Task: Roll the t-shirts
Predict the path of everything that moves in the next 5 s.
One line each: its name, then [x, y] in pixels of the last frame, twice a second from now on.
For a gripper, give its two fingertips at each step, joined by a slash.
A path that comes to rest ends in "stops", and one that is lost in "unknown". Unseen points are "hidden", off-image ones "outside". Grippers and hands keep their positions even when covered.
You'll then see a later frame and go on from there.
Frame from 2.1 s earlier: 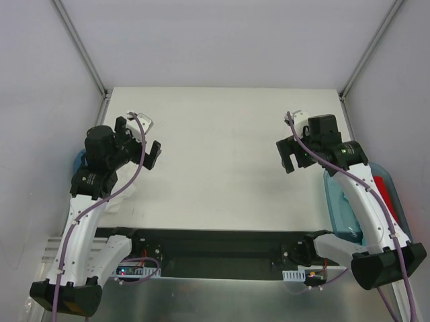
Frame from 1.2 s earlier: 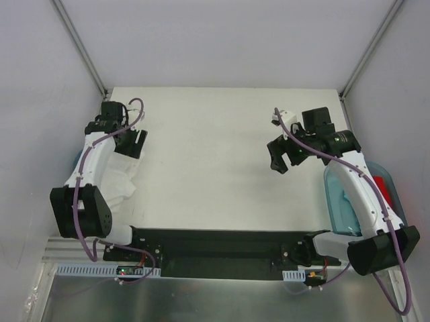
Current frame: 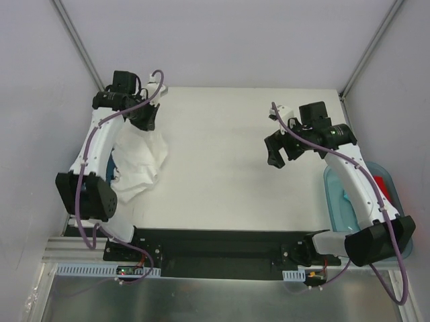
white t-shirt with daisy print: [132, 166] [157, 169] [182, 172] [192, 173] stops
robot's left gripper: [153, 128]/[154, 128] [181, 115]/[182, 116] [228, 101]/[229, 102] [202, 101]/[215, 109] [152, 147]/[168, 153] [138, 165]/[154, 167] [137, 165]/[153, 165] [136, 164]/[152, 164] [137, 164]/[152, 163] [136, 161]/[152, 161] [137, 157]/[151, 156]
robot's right gripper: [269, 162]/[286, 149] [273, 152]/[292, 138] [288, 142]/[310, 128] [277, 168]/[289, 146] [245, 185]/[240, 171] [239, 185]/[234, 174] [239, 183]/[235, 175] [240, 184]/[236, 177] [237, 180]/[236, 178] [237, 170]/[237, 170] [254, 141]/[254, 141]

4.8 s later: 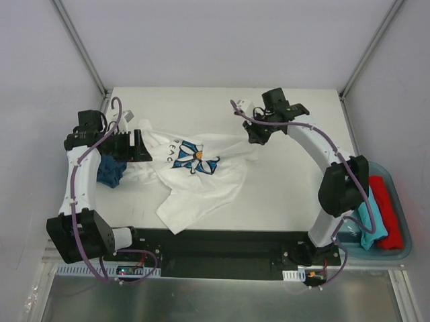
white t-shirt with daisy print: [192, 172] [192, 172] [192, 172] [192, 172] [192, 172] [192, 172] [192, 172] [194, 169] [195, 167] [196, 167] [201, 169]
robot's left gripper: [136, 158]/[151, 157] [134, 149]/[148, 149] [131, 151]/[146, 151] [128, 159]/[144, 161] [128, 160]/[144, 162] [129, 162]/[144, 163] [129, 163]/[145, 164] [130, 157]/[145, 158] [131, 140]/[145, 141] [137, 115]/[152, 119] [152, 153]/[158, 154]
robot's right gripper: [249, 142]/[249, 142] [264, 138]/[264, 138] [258, 183]/[255, 171] [255, 170]/[250, 160] [256, 177]/[250, 167] [254, 170]/[249, 162] [249, 165]/[247, 163] [254, 145]/[254, 145] [274, 122]/[274, 122] [287, 125]/[287, 125] [287, 126]/[287, 126]

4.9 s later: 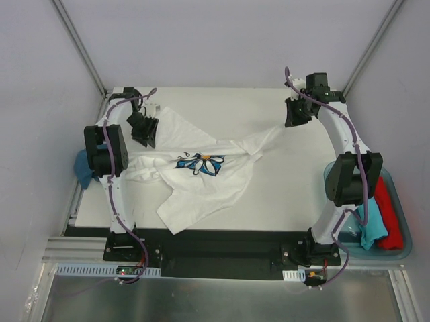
white t-shirt with daisy print: [196, 167] [215, 175] [222, 178] [222, 178] [222, 178] [222, 178] [216, 166] [216, 154] [220, 142] [228, 122] [237, 102]
robot's left gripper: [148, 145]/[155, 147] [169, 175]/[175, 176] [169, 117]/[182, 120] [167, 122]/[178, 124] [170, 124]/[178, 126] [178, 128]/[179, 129] [169, 106]/[169, 106] [149, 73]/[151, 73] [117, 81]/[119, 82] [110, 62]/[112, 63] [133, 47]/[135, 47]
robot's right gripper: [287, 126]/[287, 126] [304, 127]/[304, 127] [305, 122]/[305, 122] [296, 126]/[296, 126] [294, 130]/[294, 130] [293, 130]/[293, 130] [298, 117]/[298, 117] [312, 86]/[312, 86] [356, 85]/[356, 85] [372, 63]/[372, 63] [370, 34]/[370, 34]

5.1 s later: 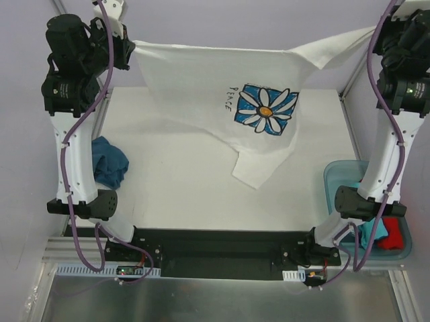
white t-shirt with daisy print: [239, 96] [242, 106] [237, 159] [232, 187] [229, 178] [230, 156] [228, 156] [228, 162] [228, 167] [228, 169] [228, 172]
robot's left gripper: [130, 42]/[131, 42] [75, 56]/[78, 57] [66, 44]/[69, 45] [154, 96]/[155, 97] [163, 110]/[164, 110] [155, 92]/[156, 92] [155, 103]/[156, 103] [153, 107]/[154, 108] [151, 120]/[152, 121] [147, 137]/[148, 138] [147, 152]/[148, 153]
robot's right gripper: [391, 25]/[391, 25] outside outside [322, 89]/[322, 89] [296, 91]/[296, 91] [294, 70]/[294, 70] [291, 92]/[291, 92] [299, 103]/[299, 103] [304, 126]/[304, 126] [301, 152]/[301, 152] [299, 167]/[299, 167]

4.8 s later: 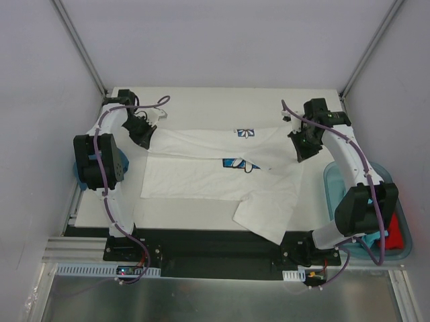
white t-shirt with daisy print: [228, 171] [228, 173] [228, 173] [228, 168] [228, 161] stops
robot's left gripper: [148, 147]/[148, 148] [144, 147]/[148, 151] [152, 130]/[155, 131] [154, 134]/[155, 135] [153, 122]/[155, 123] [152, 104]/[161, 108] [160, 130]/[168, 132] [159, 137]/[167, 139] stops
robot's right gripper: [300, 161]/[300, 161] [294, 155]/[299, 153] [295, 138]/[304, 138] [291, 132]/[294, 133] [288, 119]/[297, 122] [300, 119]/[317, 117] [260, 165]/[272, 153] [265, 163]/[269, 158] [278, 138]/[286, 131] [259, 162]/[261, 158] [264, 164]/[264, 164]

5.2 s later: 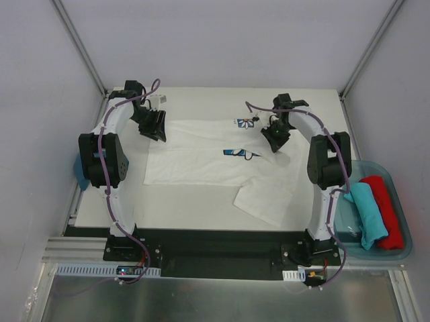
robot's left gripper: [158, 139]/[166, 140] [158, 139]/[166, 140] [158, 139]/[166, 140] [158, 142]/[166, 142] [158, 142]/[166, 143] [158, 142]/[166, 143] [158, 142]/[166, 143] [158, 142]/[166, 143] [159, 142]/[166, 143] [182, 143]/[189, 142] [229, 151]/[238, 149]
robot's right gripper: [274, 152]/[274, 151] [270, 157]/[275, 151] [268, 159]/[270, 155] [274, 147]/[277, 143] [264, 154]/[266, 149] [265, 159]/[268, 153] [266, 155]/[268, 151] [263, 156]/[263, 156] [240, 156]/[244, 151] [285, 161]/[291, 159] [298, 172]/[304, 173]

